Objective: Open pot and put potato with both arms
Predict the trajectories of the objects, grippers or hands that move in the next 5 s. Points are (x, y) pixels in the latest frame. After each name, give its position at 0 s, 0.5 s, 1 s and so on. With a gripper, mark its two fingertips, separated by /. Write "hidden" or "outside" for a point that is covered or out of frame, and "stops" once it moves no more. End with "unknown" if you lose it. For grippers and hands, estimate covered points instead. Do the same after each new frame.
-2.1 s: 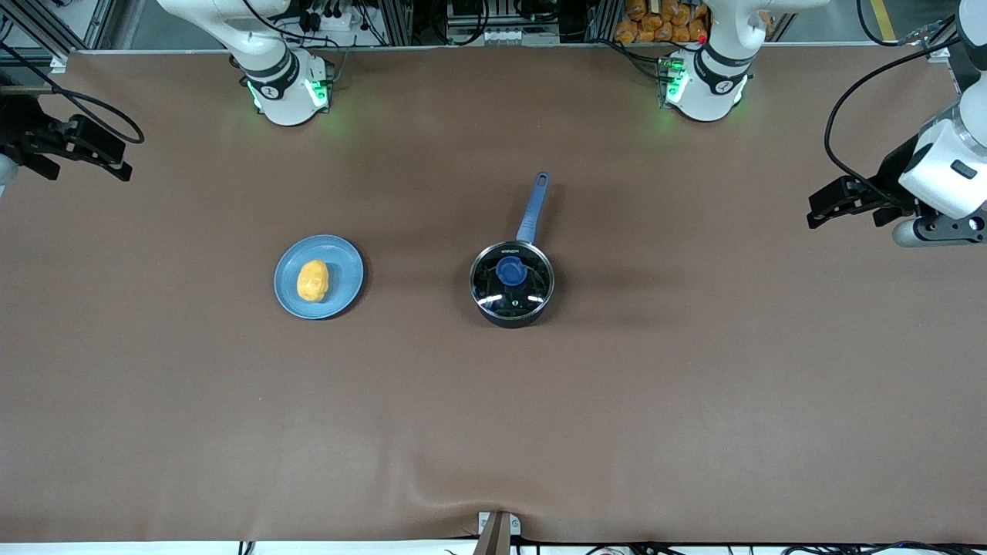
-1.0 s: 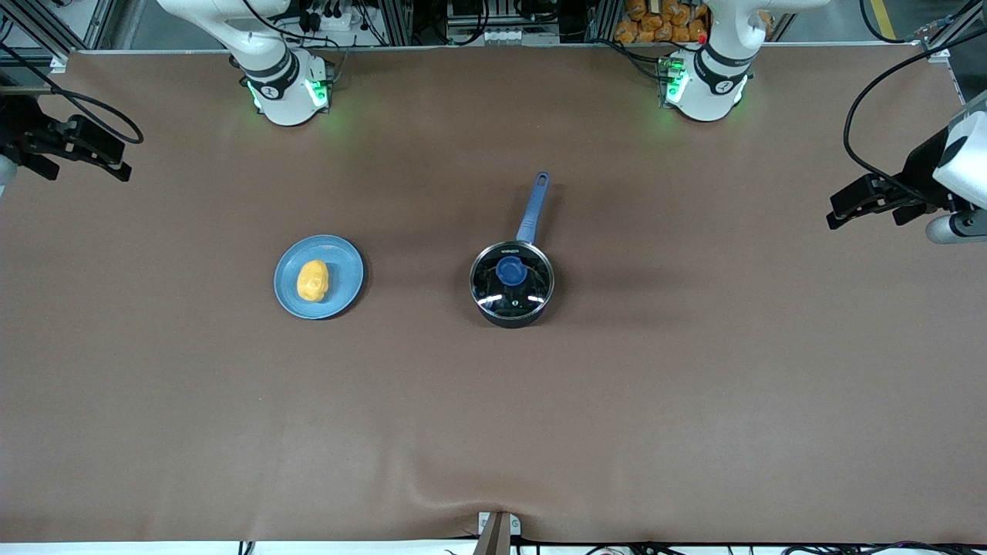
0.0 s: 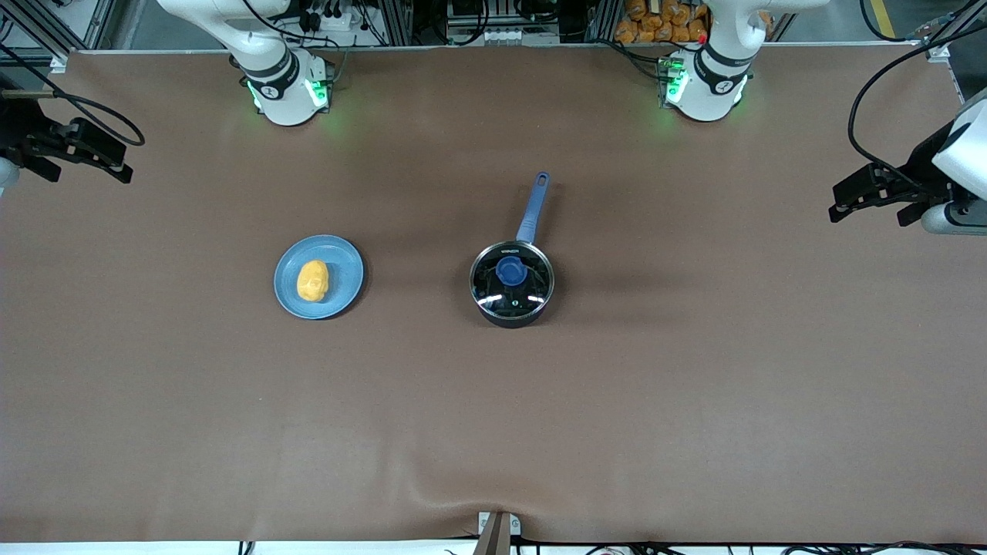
glass lid with blue knob: (512, 279) (512, 279) (512, 279) (512, 279) (512, 279) (512, 279) (512, 279) (512, 279) (512, 279) (515, 280) (553, 286)
robot's left gripper: (832, 219)/(895, 222) (831, 218)/(894, 221) (713, 223)/(771, 223) (608, 265)/(660, 259) (536, 273)/(582, 259) (496, 280)/(538, 263) (491, 283)/(531, 267) (491, 283)/(530, 266) (497, 282)/(525, 271) (500, 283)/(526, 273) (534, 284)/(564, 272)

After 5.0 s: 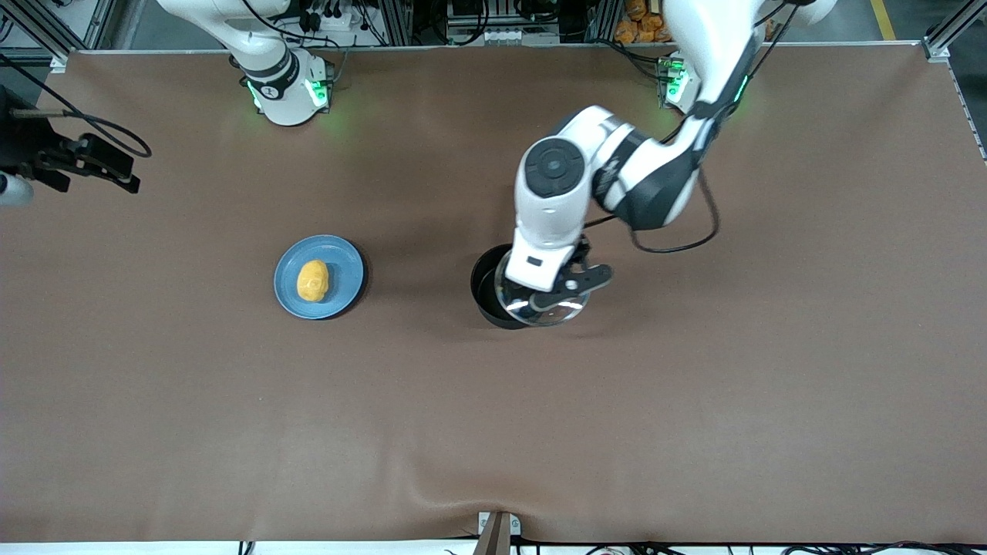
glass lid with blue knob: (543, 285) (639, 297) (699, 301) (716, 308) stops
yellow potato: (313, 281) (313, 281) (313, 281) (313, 281) (313, 281) (313, 281) (313, 281) (324, 284) (394, 283) (482, 287) (509, 287)
robot's left gripper: (528, 285)/(557, 273) (636, 298)/(668, 286) (708, 302)/(738, 294) (717, 307)/(744, 302) (708, 311)/(735, 308) (724, 308)/(767, 302) (784, 251)/(838, 244) (795, 237)/(852, 231) stops
robot's right gripper: (69, 185)/(134, 186) (124, 224)/(181, 224) (210, 255)/(258, 260) (261, 266)/(302, 271) (277, 280)/(315, 286) (285, 282)/(322, 288) (297, 280)/(323, 284) (304, 285)/(330, 289) (378, 283)/(409, 286) (471, 285)/(501, 288) (494, 284)/(522, 289)

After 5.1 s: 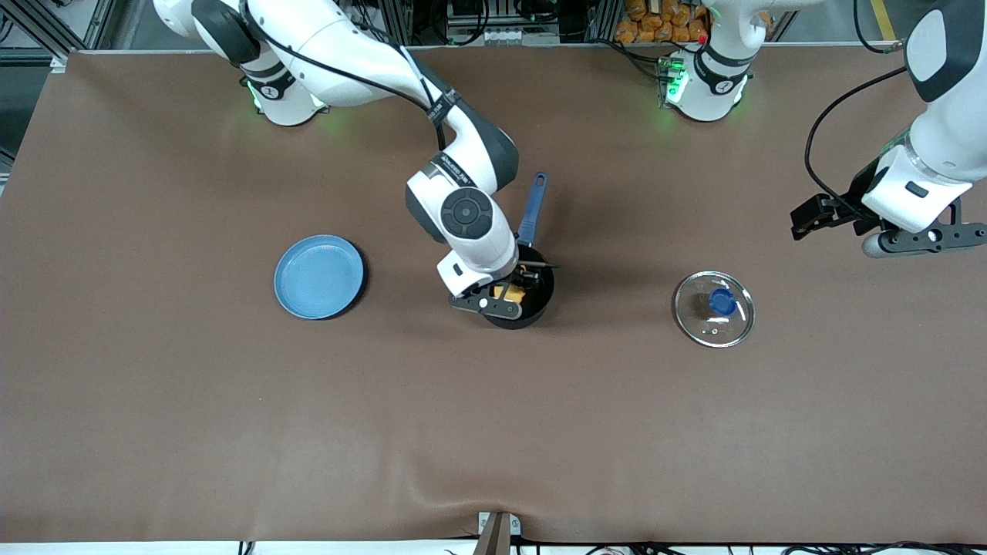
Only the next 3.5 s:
robot's left gripper: (795, 237)/(852, 231) (795, 236)/(852, 231) (795, 236)/(852, 231) (796, 236)/(853, 231) (796, 236)/(853, 231) (803, 236)/(861, 231) (808, 233)/(867, 227) (821, 232)/(881, 225)
robot's right gripper: (496, 283)/(524, 288) (498, 280)/(525, 285) (499, 277)/(526, 282) (503, 280)/(529, 284) (498, 282)/(528, 287) (495, 272)/(536, 280) (452, 277)/(498, 292) (308, 292)/(352, 313)

